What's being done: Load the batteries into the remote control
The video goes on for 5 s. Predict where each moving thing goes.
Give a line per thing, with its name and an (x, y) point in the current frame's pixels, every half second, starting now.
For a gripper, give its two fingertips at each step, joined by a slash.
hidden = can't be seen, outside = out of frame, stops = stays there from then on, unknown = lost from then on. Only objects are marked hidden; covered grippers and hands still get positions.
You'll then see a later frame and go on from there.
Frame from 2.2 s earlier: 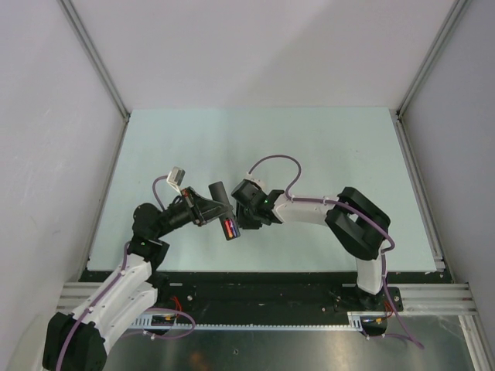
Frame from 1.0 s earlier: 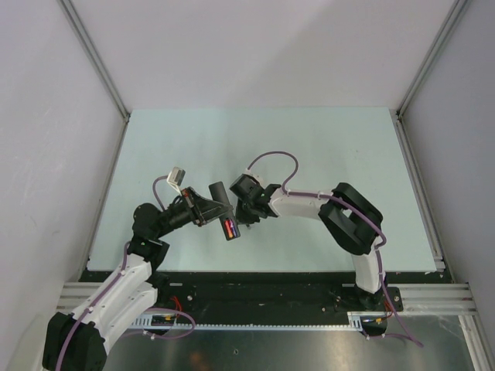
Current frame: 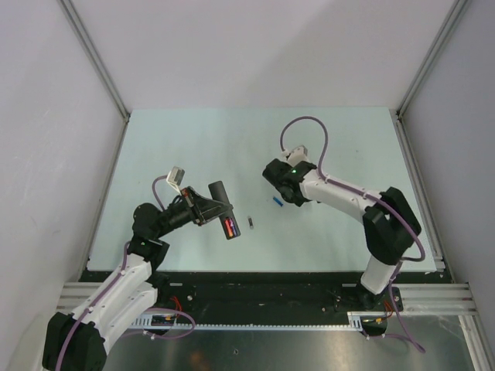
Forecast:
black battery cover: hidden hidden hidden hidden (319, 205) (319, 205) (319, 205) (318, 206) (309, 206) (285, 204) (277, 201)
robot's right gripper: (325, 190)/(325, 190) (321, 194)/(321, 194) (318, 197)/(321, 195) (316, 202)/(323, 199) (299, 209)/(307, 206) (303, 204)/(315, 202) (308, 207)/(318, 206) (313, 203)/(315, 203) (307, 203)/(307, 203) (283, 198)/(283, 198) (275, 195)/(275, 195)

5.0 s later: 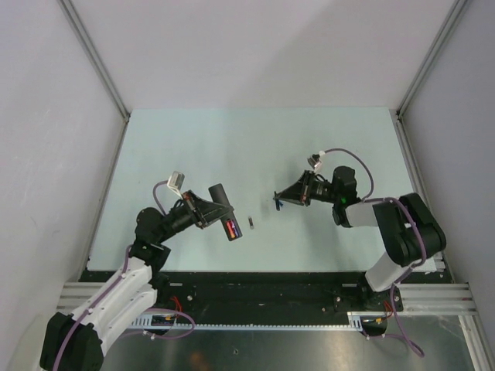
black battery cover: (277, 201) (283, 205) (287, 207) (294, 209) (292, 210) (292, 211) (292, 211) (291, 211) (292, 210) (292, 208) (288, 205)
robot's right gripper: (277, 195)/(277, 195) (281, 201)/(281, 201) (287, 199)/(287, 201) (293, 202)/(295, 205) (298, 203)/(301, 205) (286, 208)/(293, 208) (290, 213)/(300, 212) (285, 214)/(295, 212) (289, 214)/(293, 214) (293, 210)/(293, 210) (284, 207)/(284, 207)

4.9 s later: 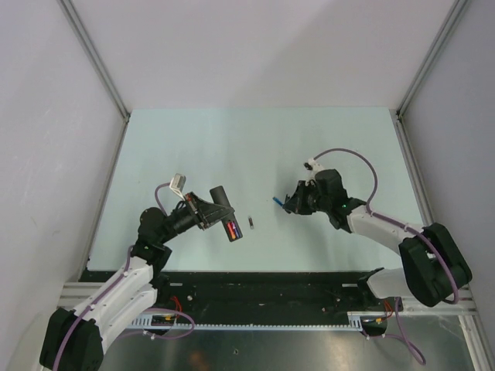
black remote control: (227, 213) (227, 213) (227, 213) (227, 214) (226, 214) (226, 214) (226, 215) (226, 215) (229, 203) (237, 172) (243, 151)
black battery cover: (288, 204) (289, 207) (289, 205) (298, 210) (298, 206) (284, 198) (286, 203) (285, 208) (281, 205) (277, 194) (269, 175)
robot's left gripper: (233, 208)/(233, 208) (233, 208)/(233, 208) (233, 208)/(233, 208) (233, 208)/(233, 208) (233, 209)/(234, 208) (233, 208)/(233, 208) (232, 209)/(233, 208) (232, 209)/(233, 209) (234, 205)/(234, 205) (243, 170)/(243, 169) (250, 131)/(250, 130)
robot's right gripper: (284, 206)/(284, 206) (292, 208)/(292, 208) (289, 204)/(289, 204) (297, 210)/(297, 210) (297, 207)/(297, 207) (283, 200)/(283, 200) (286, 206)/(286, 206) (287, 208)/(287, 208) (279, 207)/(279, 207) (282, 200)/(282, 200) (276, 174)/(276, 174)

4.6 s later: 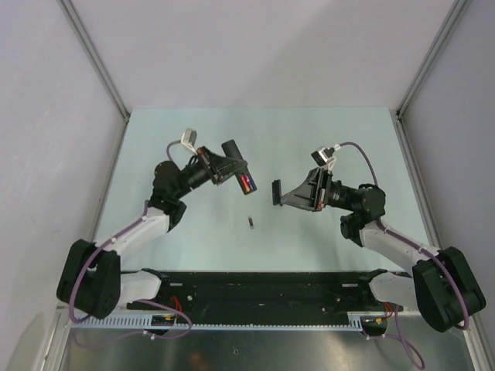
black remote control: (239, 167) (244, 148) (249, 132) (253, 125) (257, 129) (261, 133) (261, 136) (261, 141) (260, 145) stops
black battery cover: (276, 192) (268, 172) (261, 158) (257, 162) (255, 162) (257, 163) stops
robot's left gripper: (246, 161)/(246, 161) (252, 126)/(252, 125) (257, 126)/(256, 126) (261, 118)/(260, 118) (271, 125)/(270, 124) (265, 125)/(264, 124) (270, 131)/(269, 130) (268, 138)/(268, 137) (268, 140)/(267, 139) (266, 139)/(265, 138) (263, 141)/(263, 141)
robot's right gripper: (280, 197)/(280, 197) (270, 168)/(270, 168) (266, 163)/(266, 163) (261, 167)/(261, 167) (258, 168)/(258, 168) (262, 169)/(262, 169) (263, 169)/(263, 169) (265, 167)/(265, 167) (268, 166)/(268, 166) stops

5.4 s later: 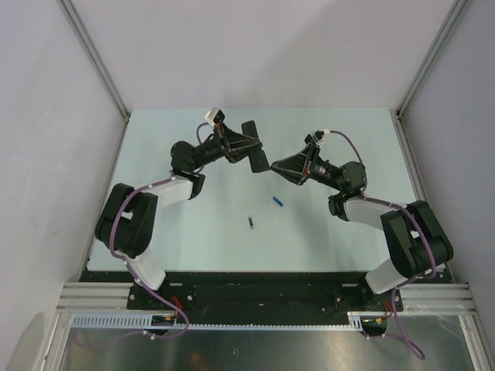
black remote control: (255, 147) (252, 149) (249, 165) (247, 176) (247, 180) (248, 182) stops
black battery cover: (259, 162) (256, 163) (252, 179) (251, 191) (252, 195) (253, 197) stops
robot's left gripper: (260, 141)/(260, 140) (257, 143)/(257, 142) (253, 160)/(253, 159) (252, 170)/(251, 169) (254, 176)/(254, 176) (254, 178)/(254, 177) stops
robot's right gripper: (272, 164)/(271, 165) (284, 161)/(282, 164) (272, 158)/(284, 160) (263, 190)/(284, 186) (257, 198)/(278, 193) (248, 200)/(269, 194) (247, 201)/(266, 195) (248, 201)/(263, 196) (249, 201)/(259, 198) (249, 197)/(259, 194) (257, 200)/(267, 196)

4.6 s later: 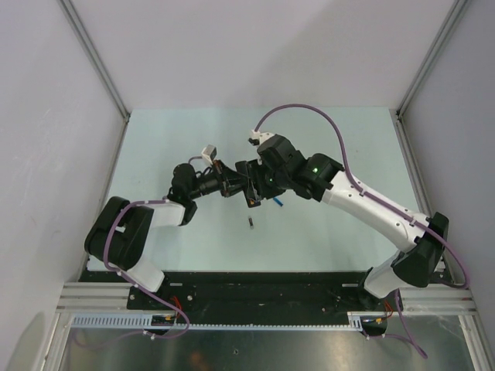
robot's right gripper: (250, 195)/(260, 191) (256, 202)/(267, 199) (256, 204)/(266, 200) (256, 204)/(266, 201) (255, 203)/(265, 200) (255, 203)/(265, 199) (252, 205)/(268, 200) (248, 198)/(269, 192) (262, 182)/(284, 181) (265, 193)/(278, 196) (263, 190)/(268, 192)

